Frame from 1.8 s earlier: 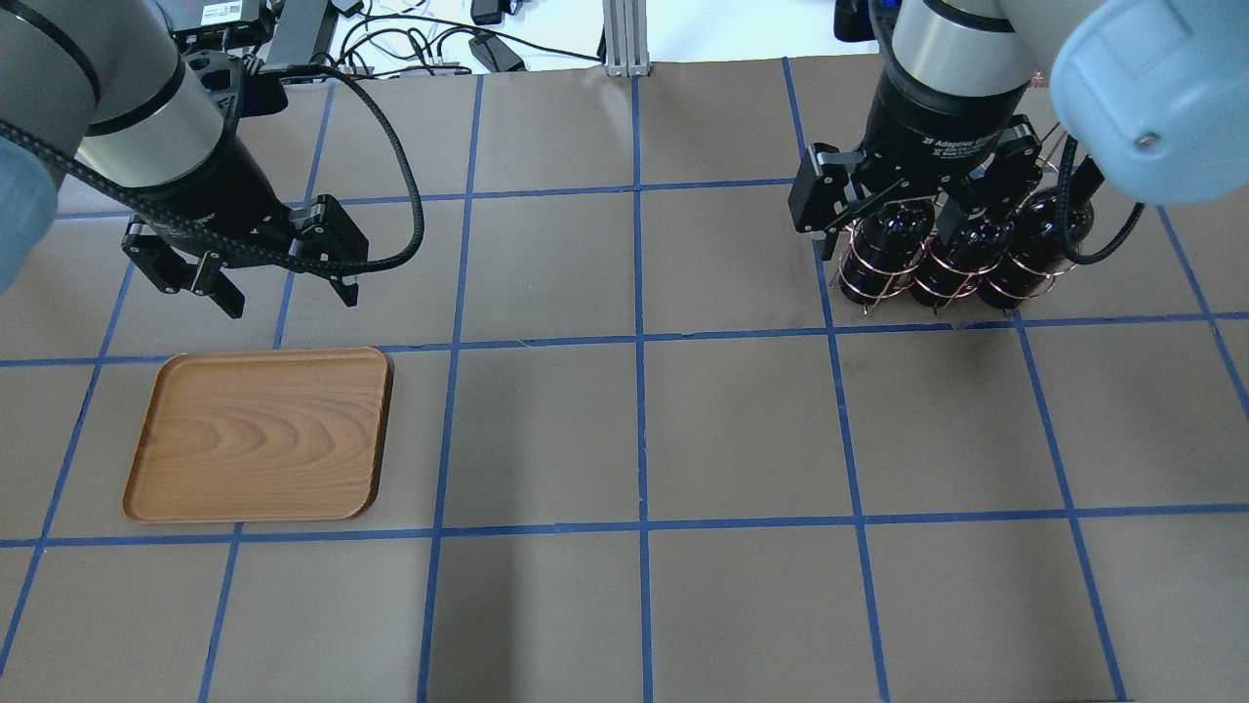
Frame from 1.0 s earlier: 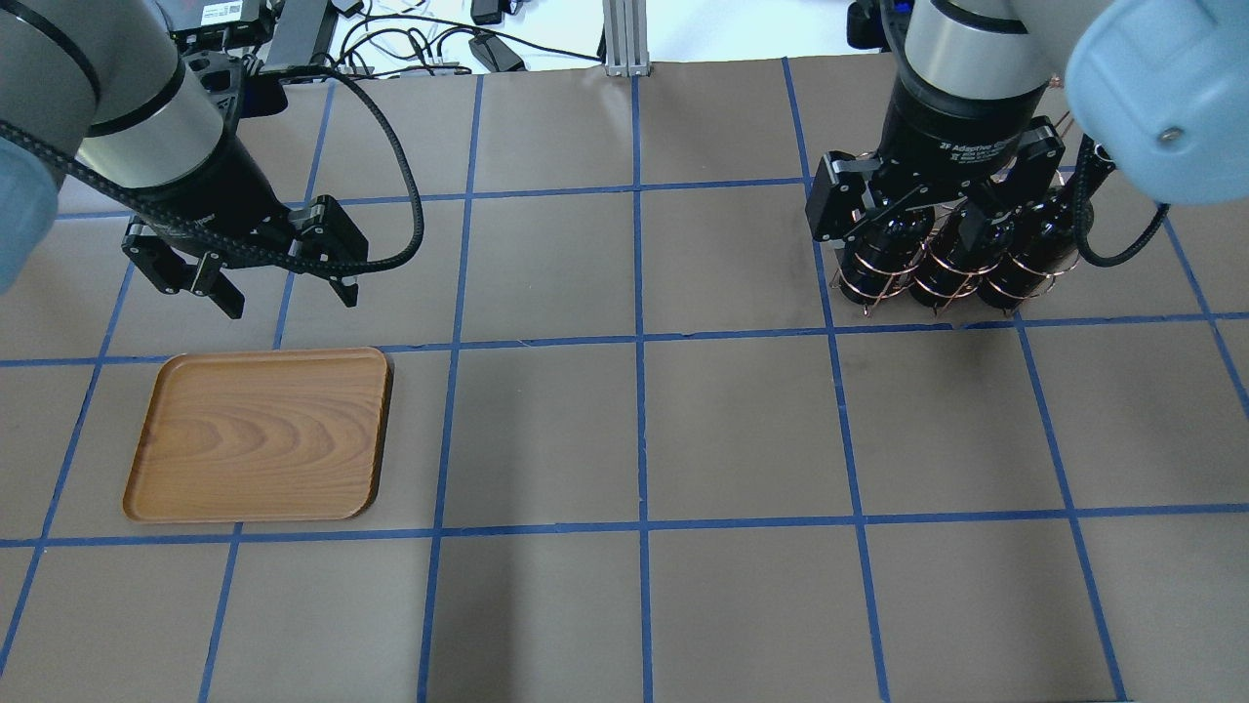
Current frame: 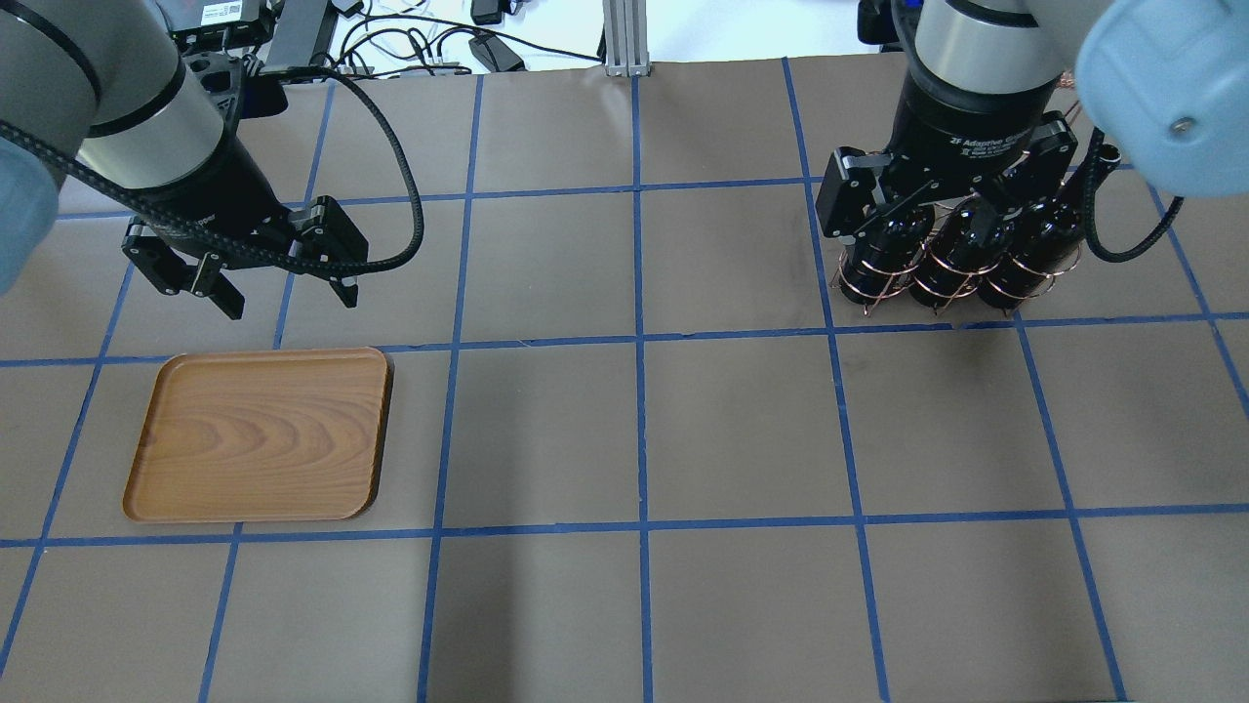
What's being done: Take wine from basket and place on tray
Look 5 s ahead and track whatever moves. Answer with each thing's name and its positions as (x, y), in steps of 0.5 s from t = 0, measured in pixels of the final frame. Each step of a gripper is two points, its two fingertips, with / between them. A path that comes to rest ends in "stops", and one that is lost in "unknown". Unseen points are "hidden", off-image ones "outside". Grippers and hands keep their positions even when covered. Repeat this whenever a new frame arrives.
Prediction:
robot's right gripper: (856, 256)/(972, 239) (880, 218)/(995, 205) (996, 187)/(1100, 177) (986, 183)/(1077, 175) (981, 192)/(1070, 183) (977, 188)/(1064, 179) (974, 191)/(1060, 181) (975, 198)/(1056, 189) stops

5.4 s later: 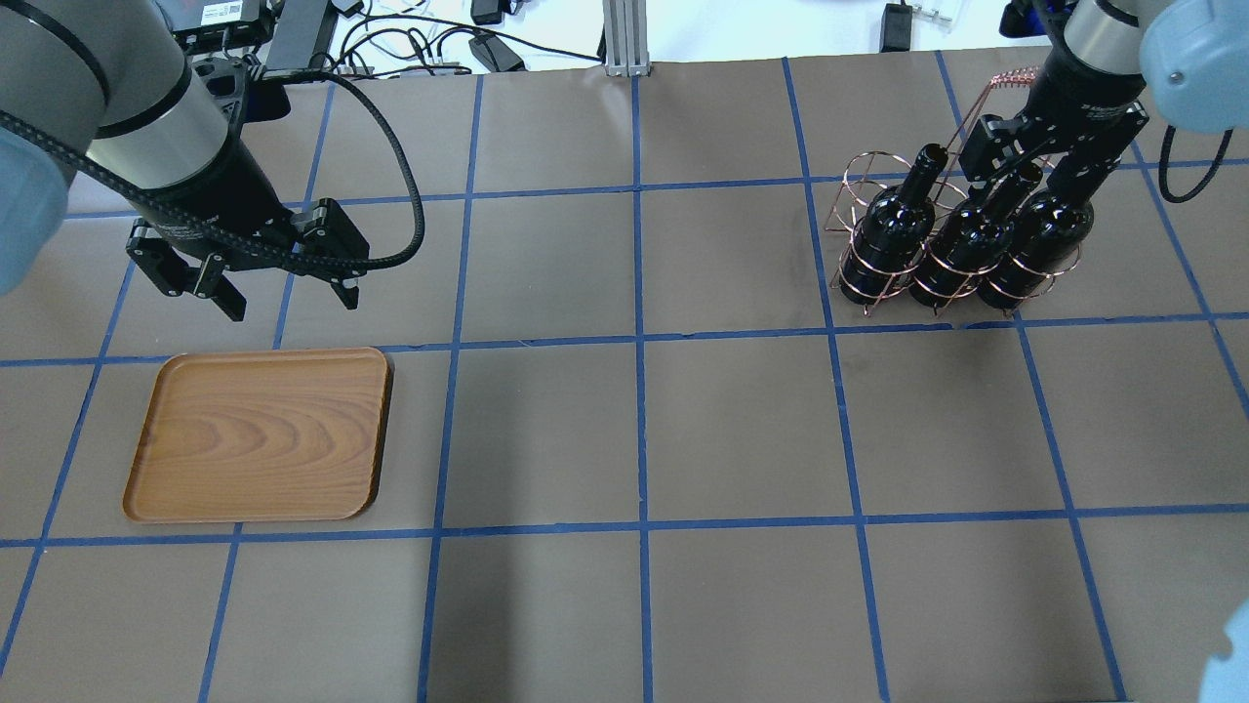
robot's right gripper: (975, 200)/(1049, 191) (978, 201)/(1039, 193) (984, 193)/(1033, 186) (987, 191)/(1031, 185) stops

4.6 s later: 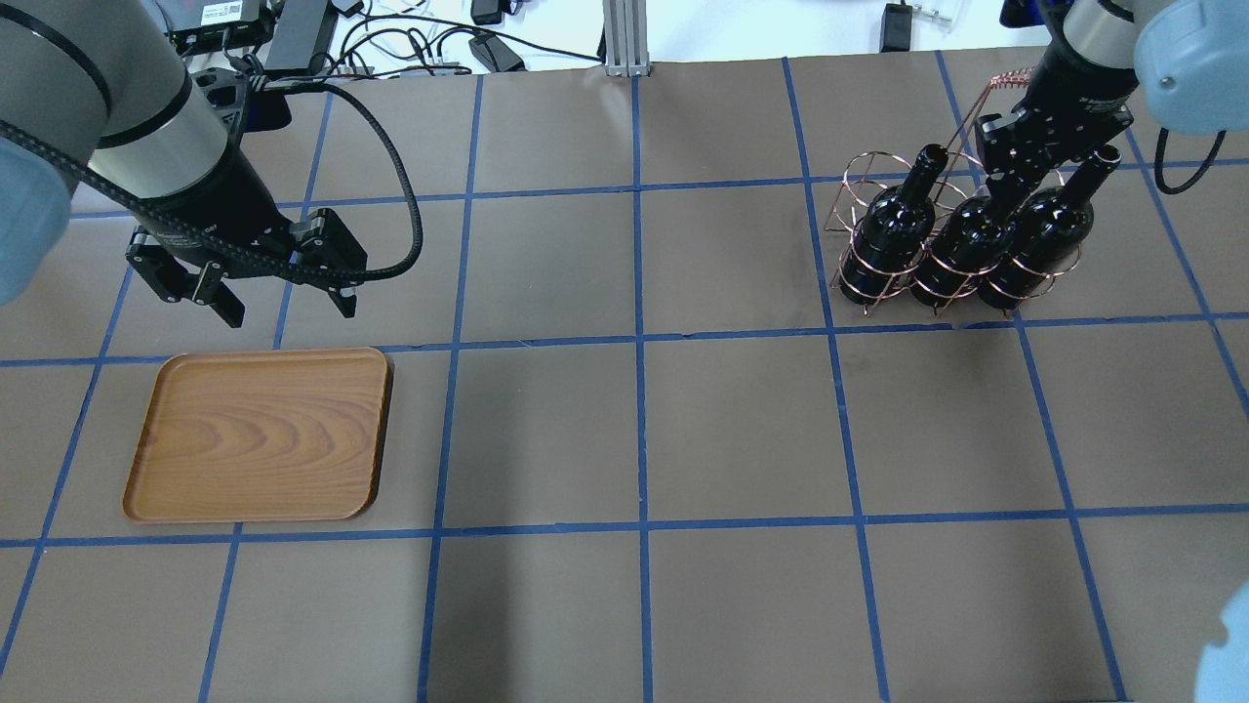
dark wine bottle: (970, 242) (970, 242) (970, 242) (970, 242) (970, 242) (970, 242) (970, 240) (977, 231) (994, 212) (1025, 201) (942, 224)
robot's right gripper: (992, 190)/(1021, 187) (992, 190)/(1021, 186) (992, 190)/(1021, 186) (993, 191)/(1022, 187) (993, 190)/(1022, 187) (993, 190)/(1022, 186) (994, 189)/(1023, 186) (1002, 178)/(1031, 174) (1025, 147)/(1057, 142) (1076, 118)/(1113, 112) (1013, 137)/(1054, 131)

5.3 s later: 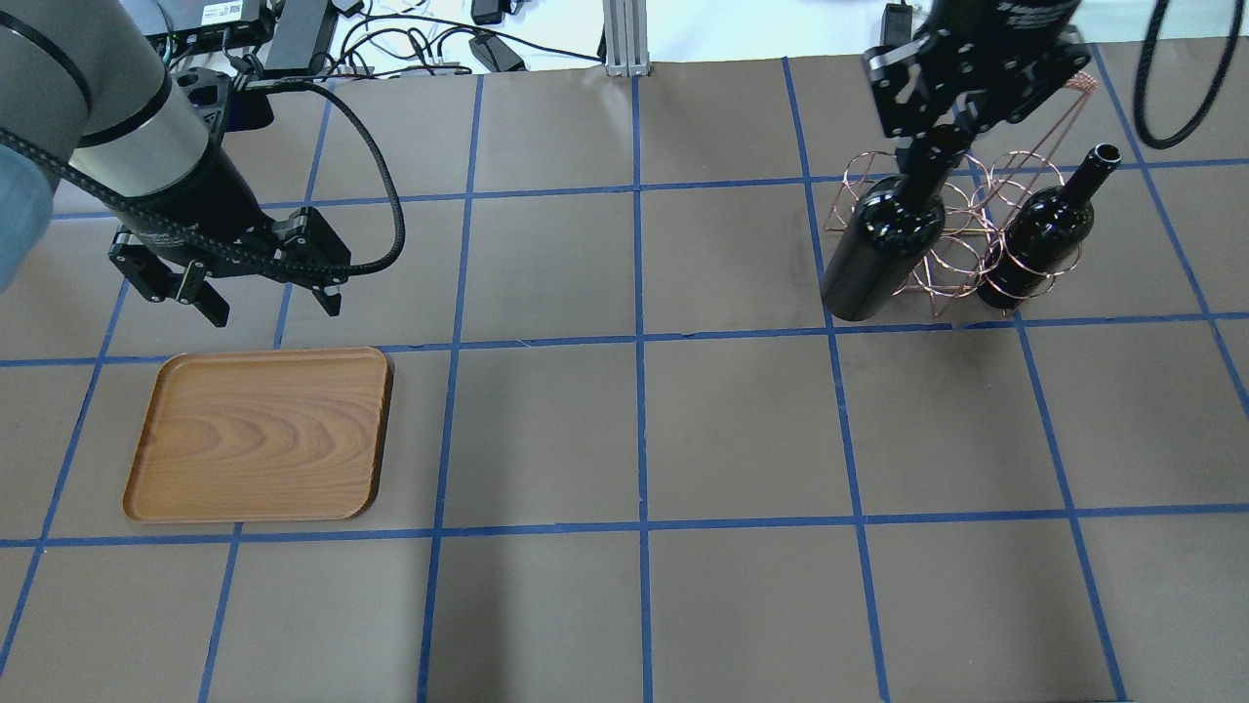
dark wine bottle: (884, 240) (706, 299) (568, 380) (540, 397) (531, 406) stops
robot's left gripper: (228, 317)/(331, 307) (185, 316)/(288, 298) (175, 320)/(278, 300) (179, 325)/(282, 304) (179, 323)/(282, 304) (179, 325)/(281, 306) (179, 326)/(281, 306) (178, 327)/(280, 306) (178, 328)/(280, 308) (195, 319)/(297, 297) (309, 316)/(410, 307)
robot's right gripper: (913, 163)/(953, 158) (691, 233)/(728, 233) (548, 330)/(582, 332) (512, 359)/(545, 362) (503, 374)/(535, 377) (504, 377)/(536, 379) (506, 379)/(537, 381) (509, 377)/(542, 379) (479, 310)/(568, 319) (579, 228)/(678, 224) (703, 187)/(801, 173)

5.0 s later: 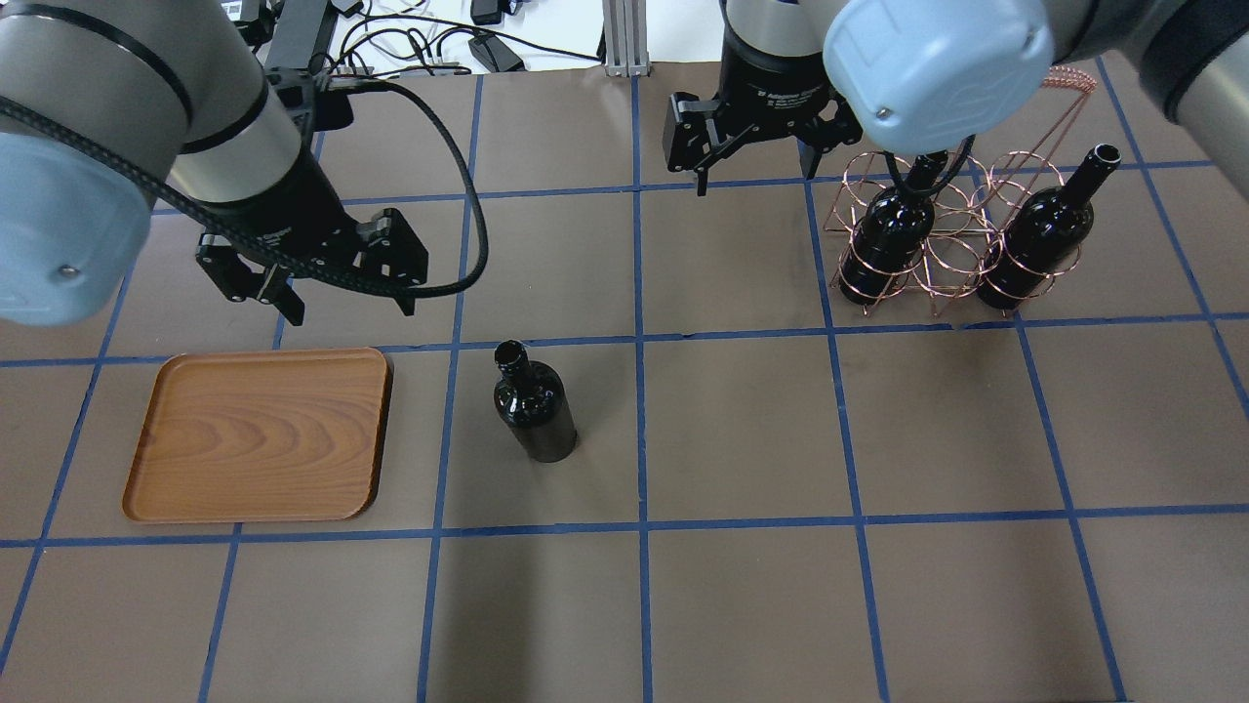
dark wine bottle: (535, 408) (535, 408) (535, 408) (535, 408) (535, 408) (534, 407) (533, 404) (531, 401) (449, 393) (344, 384) (239, 375)
robot's left gripper: (308, 316)/(409, 307) (402, 329)/(501, 331) (438, 349)/(528, 355) (457, 356)/(536, 362) (477, 367)/(553, 376) (484, 374)/(550, 383) (498, 381)/(537, 387) (498, 383)/(528, 387) (416, 328)/(447, 334) (226, 283)/(258, 285) (127, 320)/(158, 322)
robot's right gripper: (702, 187)/(801, 173) (748, 169)/(848, 149) (801, 147)/(905, 126) (817, 140)/(922, 120) (841, 151)/(946, 131) (841, 156)/(945, 140) (840, 156)/(945, 140) (840, 153)/(946, 138) (839, 151)/(945, 136) (841, 155)/(948, 139) (834, 166)/(940, 153)

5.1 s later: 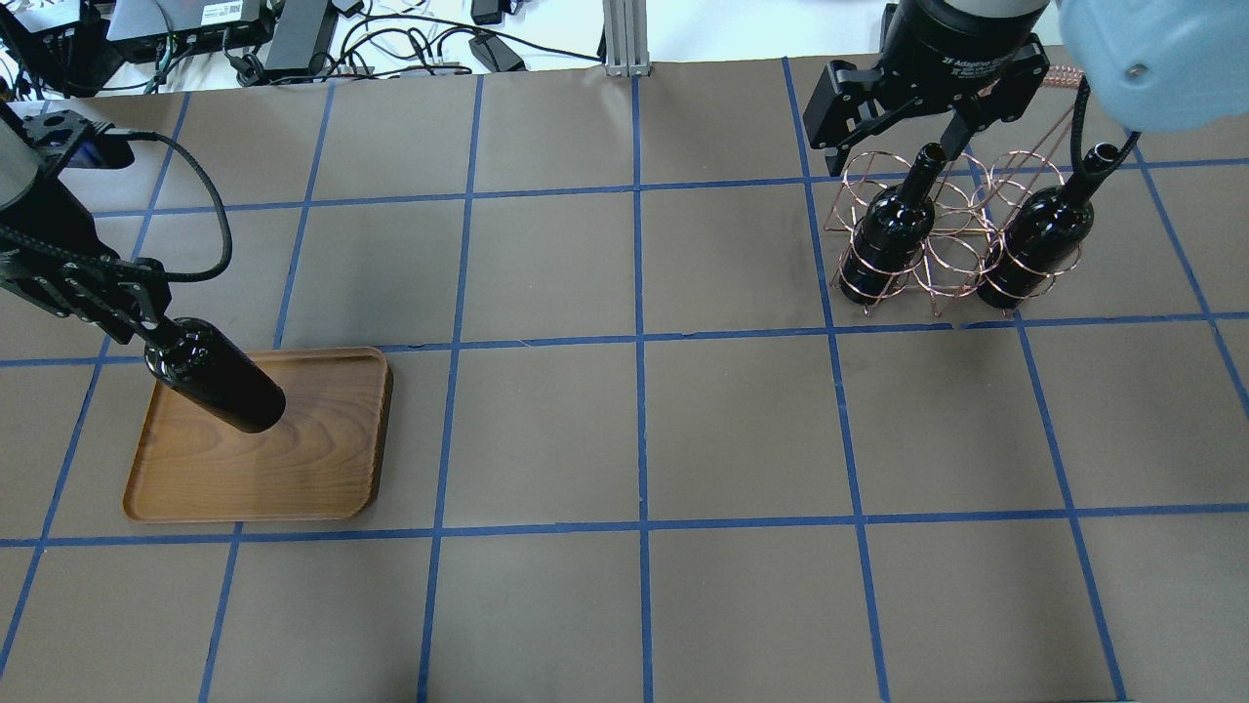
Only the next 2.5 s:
dark wine bottle: (211, 373) (208, 391) (207, 402) stops
robot's left gripper: (128, 333)/(158, 335) (122, 356)/(151, 357) (124, 360)/(153, 361) (92, 347)/(162, 348) (63, 283)/(166, 280) (158, 248)/(266, 247)

